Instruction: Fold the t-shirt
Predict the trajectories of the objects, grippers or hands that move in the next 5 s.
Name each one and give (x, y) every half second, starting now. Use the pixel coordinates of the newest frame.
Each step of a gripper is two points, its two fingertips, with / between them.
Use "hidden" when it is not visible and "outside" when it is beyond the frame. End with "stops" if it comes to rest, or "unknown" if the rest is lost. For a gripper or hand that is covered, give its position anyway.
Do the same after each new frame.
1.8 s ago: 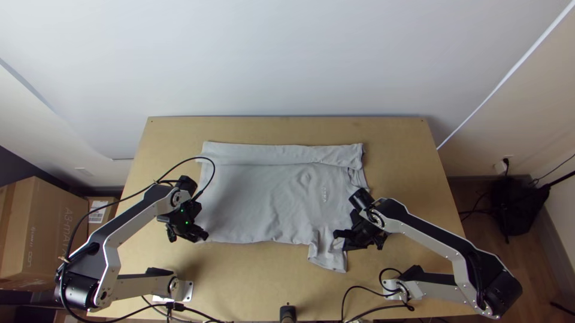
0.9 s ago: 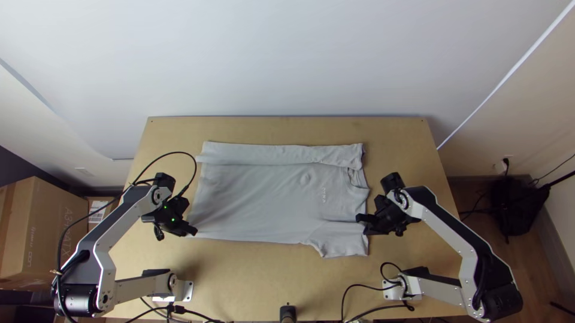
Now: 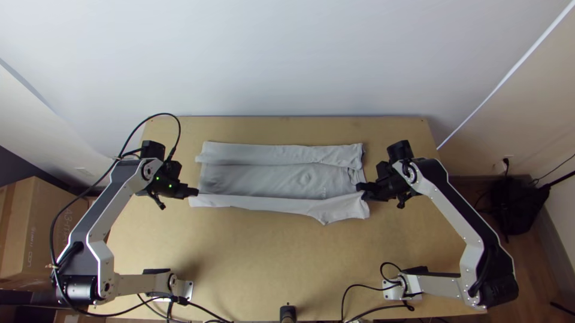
light gray t-shirt: (281, 179) (281, 172) (281, 167) (281, 167) (281, 167) (281, 167) (281, 167) (282, 167) (280, 167) (257, 169) (231, 171)
robot's left gripper: (177, 195)/(199, 199) (182, 169)/(204, 170) (186, 148)/(208, 149) (192, 150)/(213, 150) (193, 159)/(213, 159) (190, 161)/(208, 156) (195, 162)/(210, 156) (210, 157)/(225, 153) (218, 161)/(233, 158) (183, 172)/(198, 165) (160, 165)/(176, 158)
robot's right gripper: (350, 197)/(372, 200) (345, 168)/(366, 171) (344, 151)/(364, 156) (343, 145)/(362, 150) (344, 144)/(364, 149) (360, 131)/(374, 144) (376, 114)/(375, 136) (376, 114)/(374, 136) (372, 117)/(371, 139) (370, 122)/(369, 143) (369, 125)/(368, 146)

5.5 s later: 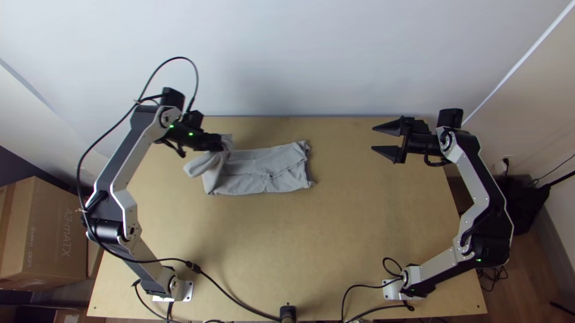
light gray t-shirt: (252, 168) (267, 169) (272, 169) (276, 169) (279, 169) (279, 169) (276, 168) (271, 168) (310, 160) (354, 152) (397, 143)
robot's left gripper: (214, 152)/(233, 150) (258, 152)/(279, 152) (280, 153)/(301, 154) (300, 162)/(320, 165) (302, 141)/(323, 144) (254, 99)/(279, 99) (162, 74)/(190, 69) (133, 78)/(161, 69) (122, 79)/(151, 70) (123, 81)/(152, 71) (118, 83)/(147, 74)
robot's right gripper: (371, 127)/(370, 147) (378, 137)/(376, 157) (376, 151)/(375, 170) (369, 166)/(371, 184) (343, 169)/(352, 182) (319, 155)/(331, 166) (293, 150)/(307, 158) (286, 149)/(300, 157) (313, 138)/(326, 149) (387, 131)/(395, 147) (446, 130)/(452, 148)

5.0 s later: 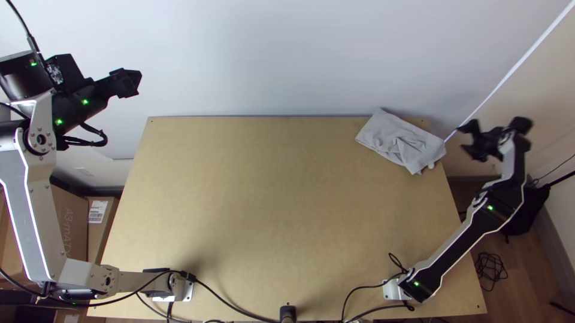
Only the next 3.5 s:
robot's left gripper: (117, 83)/(147, 73) (101, 80)/(132, 70) (55, 74)/(92, 64) (86, 137)/(121, 131) (132, 178)/(160, 172) (149, 192)/(175, 188) (155, 197)/(180, 195) (154, 197)/(180, 194)
robot's right gripper: (455, 125)/(461, 144) (548, 63)/(568, 83) outside (494, 136)/(539, 133) (430, 171)/(459, 171) (407, 186)/(431, 186) (389, 193)/(411, 194) (390, 193)/(411, 194)

